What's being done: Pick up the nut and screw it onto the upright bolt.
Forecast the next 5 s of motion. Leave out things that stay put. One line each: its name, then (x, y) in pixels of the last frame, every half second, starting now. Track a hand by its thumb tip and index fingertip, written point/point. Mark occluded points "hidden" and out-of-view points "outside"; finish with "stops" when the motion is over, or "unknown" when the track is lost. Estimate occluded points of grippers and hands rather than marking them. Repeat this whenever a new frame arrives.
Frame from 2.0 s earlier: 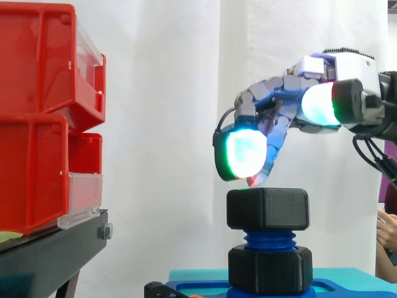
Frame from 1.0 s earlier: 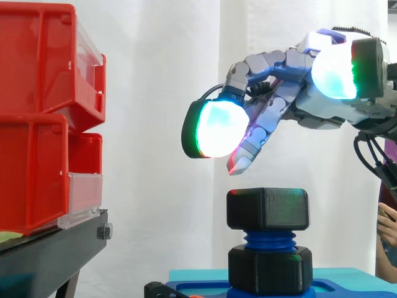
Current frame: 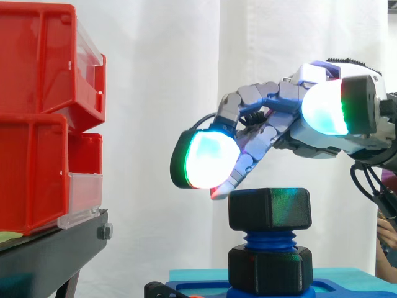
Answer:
five-fingered robot hand: (327, 103)/(203, 184) (326, 99)/(202, 182) (327, 116)/(204, 189) (328, 129)/(212, 200) (327, 132)/(223, 202) (325, 127)/(234, 198) (323, 123)/(246, 194) (329, 103)/(222, 180) (333, 90)/(204, 174) (332, 108)/(214, 187) (331, 125)/(224, 199)

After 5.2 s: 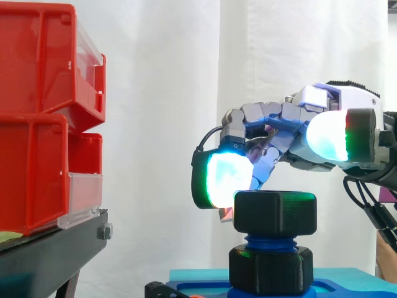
five-fingered robot hand: (330, 132)/(228, 204) (330, 140)/(259, 217) (328, 120)/(244, 195) (327, 85)/(207, 157) (323, 110)/(194, 189) (325, 129)/(203, 208) (324, 140)/(228, 214) (322, 148)/(251, 219) (321, 135)/(226, 199) (321, 130)/(214, 195) (323, 136)/(225, 206)

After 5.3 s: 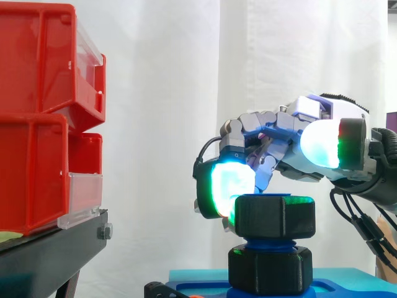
five-fingered robot hand: (324, 140)/(232, 213) (321, 132)/(239, 203) (320, 119)/(220, 183) (326, 106)/(204, 169) (324, 114)/(200, 183) (324, 115)/(198, 181) (327, 118)/(197, 181) (338, 154)/(206, 204) (341, 155)/(218, 210) (338, 153)/(242, 219) (337, 133)/(234, 202)

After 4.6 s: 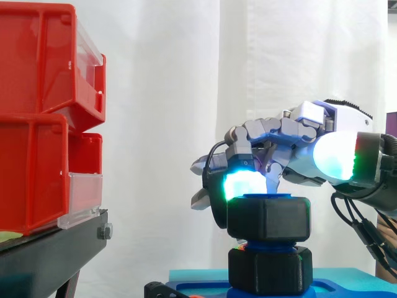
five-fingered robot hand: (337, 153)/(247, 221) (338, 128)/(230, 198) (338, 103)/(213, 175) (342, 82)/(198, 159) (352, 68)/(188, 154) (355, 72)/(188, 158) (358, 81)/(191, 164) (361, 90)/(194, 172) (357, 104)/(200, 185) (354, 118)/(205, 198) (351, 125)/(218, 208)

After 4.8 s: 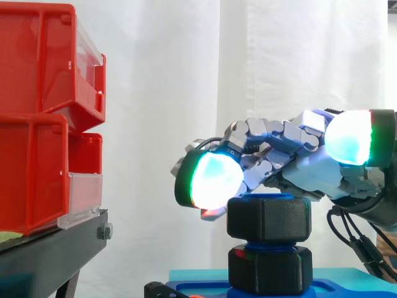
five-fingered robot hand: (352, 126)/(208, 206) (349, 124)/(232, 211) (347, 116)/(250, 210) (348, 86)/(243, 179) (356, 65)/(221, 157) (359, 70)/(209, 167) (361, 82)/(206, 179) (345, 106)/(192, 200) (345, 124)/(199, 217) (344, 132)/(212, 220) (341, 137)/(230, 224)

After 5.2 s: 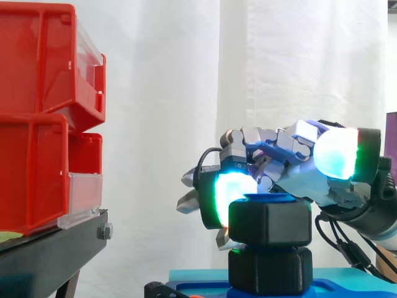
five-fingered robot hand: (340, 138)/(238, 225) (337, 109)/(245, 199) (342, 69)/(234, 163) (345, 54)/(197, 149) (338, 75)/(183, 170) (338, 96)/(192, 195) (340, 102)/(202, 198) (339, 103)/(206, 195) (344, 121)/(212, 209) (344, 122)/(223, 211) (342, 129)/(237, 214)

